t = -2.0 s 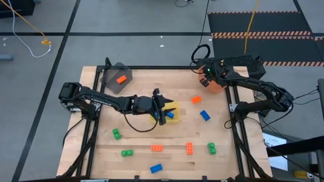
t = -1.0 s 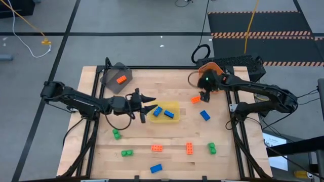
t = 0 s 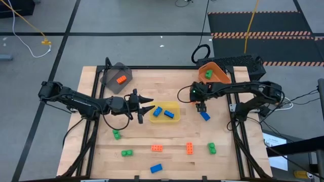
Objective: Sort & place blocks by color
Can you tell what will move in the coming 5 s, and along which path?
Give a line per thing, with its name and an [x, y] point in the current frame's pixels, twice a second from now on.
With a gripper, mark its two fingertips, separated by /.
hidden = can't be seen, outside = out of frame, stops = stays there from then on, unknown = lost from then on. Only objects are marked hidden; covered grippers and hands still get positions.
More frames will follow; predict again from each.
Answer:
orange block: [196, 100] [196, 100] hidden [189, 98] [183, 103] [178, 107] [176, 113] [174, 115] [173, 117] [174, 114] [165, 101]
robot's left gripper: [154, 100]/[155, 106] [154, 101]/[155, 107] [153, 99]/[155, 105] [154, 98]/[156, 104] [164, 102]/[163, 109] [173, 104]/[171, 113] [174, 106]/[172, 113] [174, 111]/[172, 117] [174, 113]/[173, 117] [173, 113]/[172, 115] [168, 101]/[168, 104]
robot's right gripper: [195, 103]/[195, 95] [197, 102]/[196, 95] [197, 102]/[197, 99] [188, 99]/[188, 96] [178, 105]/[177, 101] [176, 110]/[175, 106] [176, 116]/[175, 112] [174, 118]/[173, 114] [174, 119]/[173, 115] [173, 118]/[171, 113] [171, 114]/[169, 106]

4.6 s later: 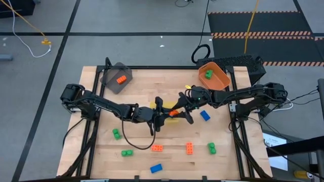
orange block: [174, 113] [163, 98] [151, 83] [140, 76] [128, 81] [116, 86] hidden [114, 88] stops
robot's left gripper: [173, 111]/[172, 114] [165, 99]/[165, 102] [149, 79]/[151, 82] [131, 71]/[133, 73] [116, 72]/[118, 73] [113, 72]/[120, 76] [130, 77]/[137, 83] [157, 98]/[158, 105] [159, 115]/[159, 123] [157, 110]/[158, 117] [157, 105]/[159, 111]
robot's right gripper: [172, 116]/[170, 110] [171, 113]/[169, 105] [173, 112]/[171, 104] [174, 112]/[173, 103] [176, 112]/[175, 104] [176, 112]/[175, 104] [174, 110]/[174, 103] [179, 111]/[179, 103] [195, 118]/[196, 109] [204, 119]/[206, 111] [205, 115]/[210, 109]

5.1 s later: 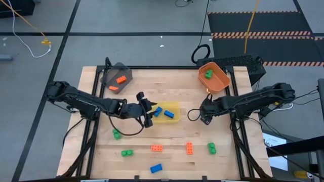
blue block: hidden hidden hidden hidden hidden [187, 112] [178, 109] [173, 108] [169, 110] stops
robot's right gripper: [205, 114]/[211, 109] [203, 118]/[208, 113] [202, 121]/[207, 115] [204, 119]/[206, 115] [194, 118]/[195, 114] [185, 113]/[186, 110] [175, 110]/[176, 106] [173, 110]/[174, 106] [171, 112]/[172, 102] [174, 112]/[175, 103] [188, 117]/[188, 107]

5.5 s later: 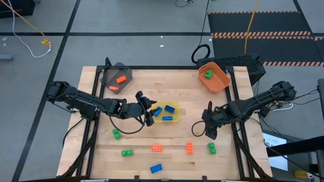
green block: [212, 148] [212, 148] [212, 148] hidden hidden [216, 147] [211, 135] [202, 115] [201, 91] [210, 76] hidden
robot's left gripper: [157, 102]/[160, 108] [158, 99]/[160, 106] [157, 92]/[160, 98] [158, 93]/[160, 99] [158, 97]/[160, 103] [158, 98]/[160, 104] [158, 97]/[160, 104] [159, 97]/[161, 104] [159, 97]/[161, 104] [160, 99]/[162, 106] [160, 100]/[162, 107]
robot's right gripper: [206, 130]/[209, 121] [211, 139]/[219, 134] [210, 152]/[219, 148] [210, 150]/[218, 145] [210, 149]/[216, 145] [212, 147]/[215, 145] [208, 141]/[210, 138] [200, 119]/[202, 117] [199, 91]/[202, 88] [210, 77]/[214, 75] [214, 79]/[218, 77]

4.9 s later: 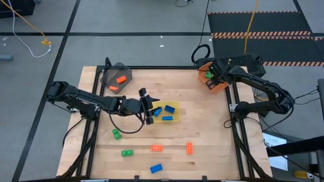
robot's left gripper: [160, 100]/[162, 107] [160, 101]/[162, 108] [159, 101]/[160, 108] [158, 102]/[160, 108] [159, 105]/[161, 111] [158, 122]/[159, 129] [148, 132]/[149, 138] [125, 134]/[130, 137] [112, 133]/[117, 135] stops
robot's right gripper: [215, 79]/[218, 77] [212, 80]/[220, 75] [201, 83]/[208, 78] [193, 105]/[197, 97] [192, 125]/[193, 115] [186, 136]/[185, 126] [183, 134]/[182, 124] [182, 122]/[183, 112] [178, 114]/[180, 105] stops

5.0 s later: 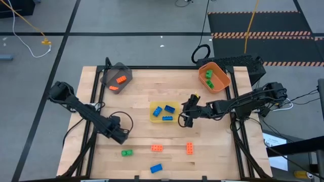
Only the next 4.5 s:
green block: hidden hidden [138, 117] [147, 116] [158, 115] [168, 114] [169, 114] [169, 113] [170, 111] [177, 95]
robot's left gripper: [113, 133]/[119, 134] [114, 131]/[118, 133] [131, 122]/[134, 125] [156, 105]/[158, 110] [165, 108]/[167, 113] [169, 112]/[170, 118] [170, 112]/[171, 117] [171, 110]/[172, 117] [169, 110]/[171, 118] [165, 99]/[168, 107]
robot's right gripper: [178, 114]/[181, 105] [177, 112]/[179, 103] [171, 109]/[174, 98] [169, 115]/[170, 104] [167, 115]/[168, 104] [168, 116]/[168, 105] [168, 115]/[168, 105] [169, 112]/[169, 108] [169, 111]/[170, 107] [176, 96]/[177, 93]

